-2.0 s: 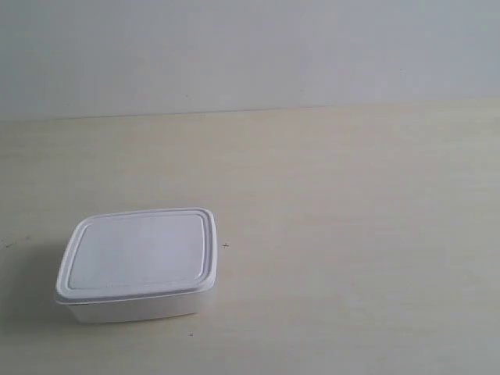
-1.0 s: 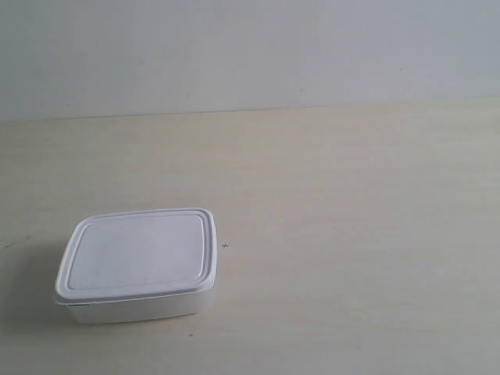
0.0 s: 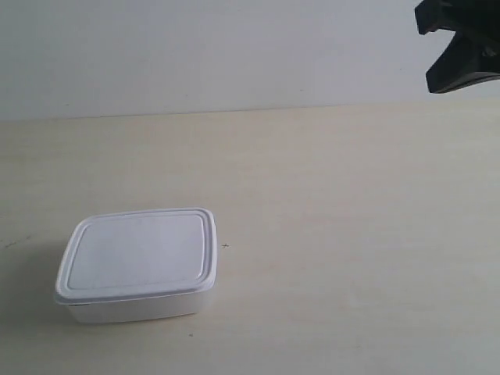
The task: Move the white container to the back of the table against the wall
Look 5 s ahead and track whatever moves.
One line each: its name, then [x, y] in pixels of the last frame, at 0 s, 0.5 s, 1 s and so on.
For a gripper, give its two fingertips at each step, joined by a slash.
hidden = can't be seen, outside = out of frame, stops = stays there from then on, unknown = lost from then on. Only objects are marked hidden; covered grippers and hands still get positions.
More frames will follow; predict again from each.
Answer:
white lidded container: [137, 265] [137, 265] [137, 265] [137, 265] [137, 265] [137, 265] [138, 264] [140, 259] [142, 250] [148, 237] [153, 225]
robot's left gripper: outside [1, 258]/[2, 258] [17, 334]/[17, 334] [54, 335]/[55, 335] [74, 332]/[75, 332] [74, 326]/[74, 325] [72, 322]/[72, 322] [73, 311]/[74, 311] [70, 298]/[70, 298] [86, 267]/[87, 267] [86, 269]/[86, 269]
robot's right gripper: [434, 85]/[434, 85] [259, 190]/[260, 190] [215, 268]/[215, 268] [188, 322]/[189, 322] [189, 319]/[189, 319] [189, 318]/[189, 318] [187, 311]/[187, 311] [189, 312]/[189, 312] [187, 300]/[187, 300] [197, 281]/[198, 281] [193, 250]/[193, 250]

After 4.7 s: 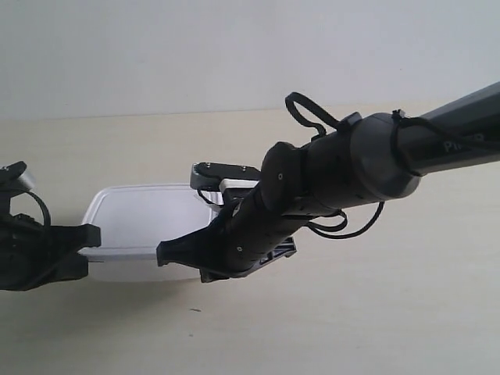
white lidded container: [150, 232] [156, 221] [158, 215] [155, 209] [155, 198] [160, 183] [163, 172] [161, 168] [159, 165] [158, 159] [161, 151]
robot's left gripper: [88, 269]/[89, 269] [88, 249]/[89, 249] [138, 272]/[138, 272] [123, 271]/[124, 271] [130, 247]/[131, 247] [137, 215]/[137, 215] [141, 199]/[142, 199] [146, 191]/[147, 191] [141, 186]/[142, 186] [151, 180]/[152, 180] [156, 172]/[157, 172]
robot's right gripper: [202, 276]/[203, 276] [193, 244]/[193, 244] [188, 241]/[189, 241] [180, 234]/[181, 234] [179, 225]/[179, 225] [206, 198]/[206, 198] [221, 182]/[221, 182] [220, 184]/[220, 184] [206, 177]/[206, 177] [204, 169]/[204, 169] [201, 163]/[201, 163]

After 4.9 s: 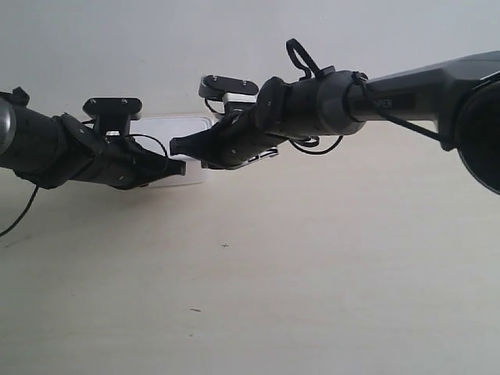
white lidded container: [161, 152] [162, 145] [162, 137] [164, 131] [169, 126] [170, 125] [170, 125] [172, 122] [175, 119] stops
robot's left gripper: [157, 173]/[158, 173] [148, 154]/[148, 154] [151, 153]/[151, 153] [123, 152]/[124, 152] [134, 139]/[135, 139] [141, 150]/[141, 150] [162, 152]/[162, 152] [173, 140]/[173, 140] [184, 137]/[184, 137] [192, 140]/[192, 140] [154, 135]/[154, 135]
robot's right gripper: [204, 164]/[204, 164] [192, 160]/[192, 160] [193, 158]/[194, 158] [202, 147]/[202, 147] [200, 139]/[200, 139] [200, 140]/[200, 140] [203, 142]/[203, 142] [208, 126]/[208, 126] [208, 126]/[209, 126] [208, 126]/[209, 126] [207, 122]/[207, 122]

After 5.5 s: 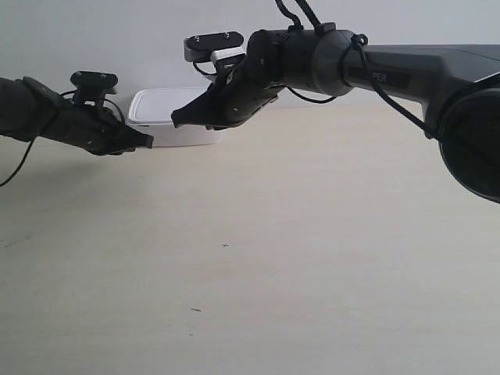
robot's left gripper: [138, 145]/[138, 145] [132, 122]/[132, 122] [114, 83]/[115, 83] [36, 22]/[37, 22] outside outside outside outside outside outside outside
robot's right gripper: [208, 125]/[208, 125] [210, 145]/[210, 145] [227, 134]/[228, 134] [310, 73]/[310, 73] [427, 72]/[427, 72] [409, 58]/[409, 58] [394, 66]/[394, 66] [397, 54]/[397, 54] [415, 185]/[415, 185] outside outside

